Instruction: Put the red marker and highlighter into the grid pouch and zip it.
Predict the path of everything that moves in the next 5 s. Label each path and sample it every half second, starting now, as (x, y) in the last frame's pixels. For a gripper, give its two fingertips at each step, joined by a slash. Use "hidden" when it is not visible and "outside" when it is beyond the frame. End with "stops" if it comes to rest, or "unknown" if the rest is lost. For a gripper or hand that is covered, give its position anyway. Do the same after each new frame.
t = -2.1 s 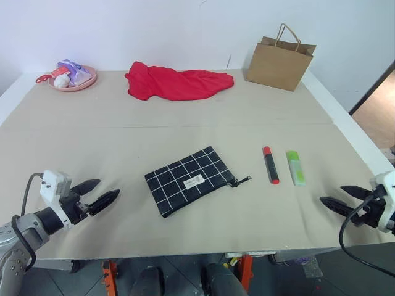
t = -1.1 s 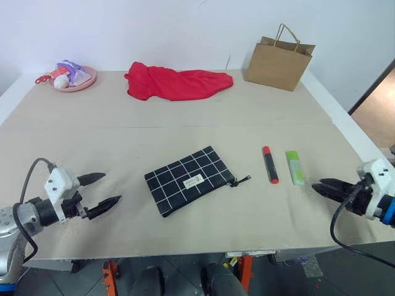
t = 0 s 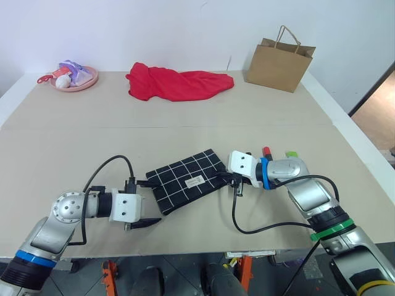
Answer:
black grid pouch: (189, 180) (189, 180) (188, 179) (185, 177) (183, 164) (181, 151) (180, 148) (180, 149) (179, 151) (179, 153) (180, 147)
left gripper: (161, 184)/(162, 219) (171, 185)/(172, 209) (179, 188)/(181, 200) (185, 188)/(189, 191) (181, 172)/(185, 175) (178, 155)/(180, 158) (177, 152)/(180, 155) (178, 153)/(180, 155) (179, 153)/(181, 156) (180, 153)/(182, 156) (182, 148)/(184, 151)
right gripper: (216, 173)/(215, 176) (215, 173)/(214, 176) (214, 174)/(213, 176) (213, 171)/(212, 175) (216, 155)/(210, 163) (219, 139)/(208, 151) (211, 142)/(205, 148) (201, 148)/(199, 151) (190, 154)/(188, 156) (180, 155)/(178, 158) (185, 146)/(183, 149)

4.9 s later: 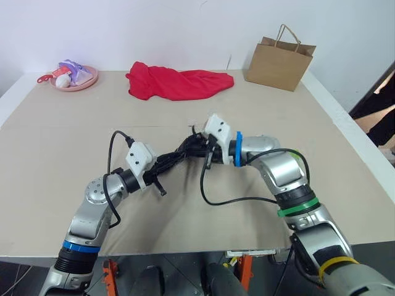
black grid pouch: (181, 150) (175, 134) (175, 146) (174, 150) (176, 149) (180, 147) (178, 152) (183, 159) (185, 160) (185, 168) (185, 170)
green highlighter: (296, 168) hidden (296, 168) (296, 168) (296, 168) (296, 168) hidden (296, 168) (298, 168) (296, 146) (256, 162)
left gripper: (181, 153)/(184, 156) (182, 130)/(184, 133) (179, 144)/(181, 146) (176, 154)/(178, 156) (176, 152)/(178, 154) (175, 147)/(178, 150) (168, 155)/(171, 158) (172, 161)/(174, 165) (172, 162)/(174, 166) (173, 176)/(175, 179) (174, 177)/(176, 181)
right gripper: (185, 147)/(183, 150) (186, 138)/(184, 141) (184, 141)/(182, 144) (183, 164)/(181, 167) (181, 159)/(177, 165) (190, 151)/(182, 166) (247, 150)/(237, 167) (288, 159)/(276, 166) (299, 168)/(289, 171) (301, 150)/(290, 154) (259, 158)/(257, 171)

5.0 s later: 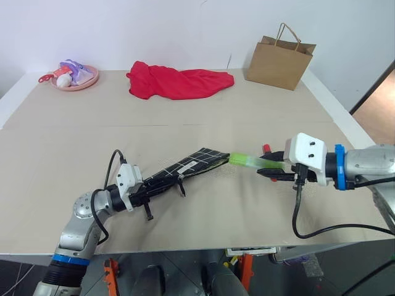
red and black marker: (271, 165) (271, 165) (271, 165) (271, 165) (271, 165) (271, 165) (267, 157) (262, 146) (248, 147) (234, 180) (236, 170)
green highlighter: (256, 162) (250, 163) (237, 164) (203, 171) (198, 173) (196, 173) (197, 172) (198, 170) (201, 170) stops
right gripper: (259, 158)/(257, 171) (253, 158)/(251, 171) (239, 158)/(238, 171) (206, 163)/(206, 176) (224, 149)/(220, 169) (250, 129)/(241, 158) (268, 134)/(257, 155) (268, 137)/(260, 151) (260, 147)/(257, 157) (246, 175)/(245, 186) (248, 166)/(247, 176)

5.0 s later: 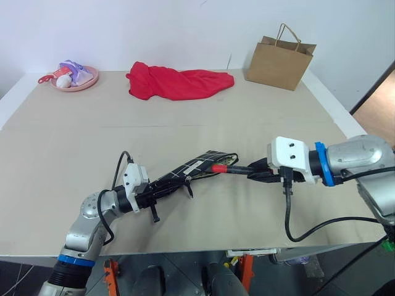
black grid pouch: (189, 171) (189, 171) (181, 170) (182, 170) (185, 168) (185, 167) (186, 166) (187, 166) (187, 166) (189, 165) (190, 164)
red and black marker: (236, 170) (230, 169) (196, 171) hidden (199, 163) (198, 162) hidden hidden (199, 162) hidden hidden
green highlighter: (204, 170) (204, 170) (195, 166) hidden (204, 160) (204, 159) hidden hidden (204, 159) hidden hidden
left gripper: (181, 179)/(183, 183) (181, 179)/(183, 183) (180, 179)/(182, 183) (180, 179)/(181, 183) (178, 174)/(180, 178) (178, 173)/(180, 176) (179, 172)/(181, 175) (180, 172)/(181, 176) (180, 173)/(181, 176) (178, 170)/(179, 174) (174, 165)/(174, 168)
right gripper: (248, 166)/(247, 176) (241, 164)/(240, 175) (204, 167)/(204, 177) (202, 156)/(206, 186) (233, 125)/(228, 156) (207, 176)/(196, 195) (187, 178)/(183, 184) (201, 171)/(199, 174) (232, 157)/(228, 161) (256, 157)/(248, 167) (275, 181)/(265, 196)

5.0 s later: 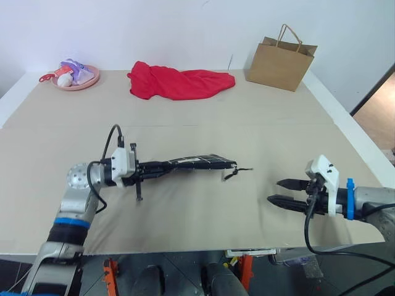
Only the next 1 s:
black grid pouch: (190, 163) (194, 174) (197, 182)
left gripper: (174, 165)/(174, 168) (177, 166)/(177, 182) (153, 156)/(161, 173)
right gripper: (276, 183)/(267, 198) (284, 183)/(273, 197) (289, 160)/(279, 177)

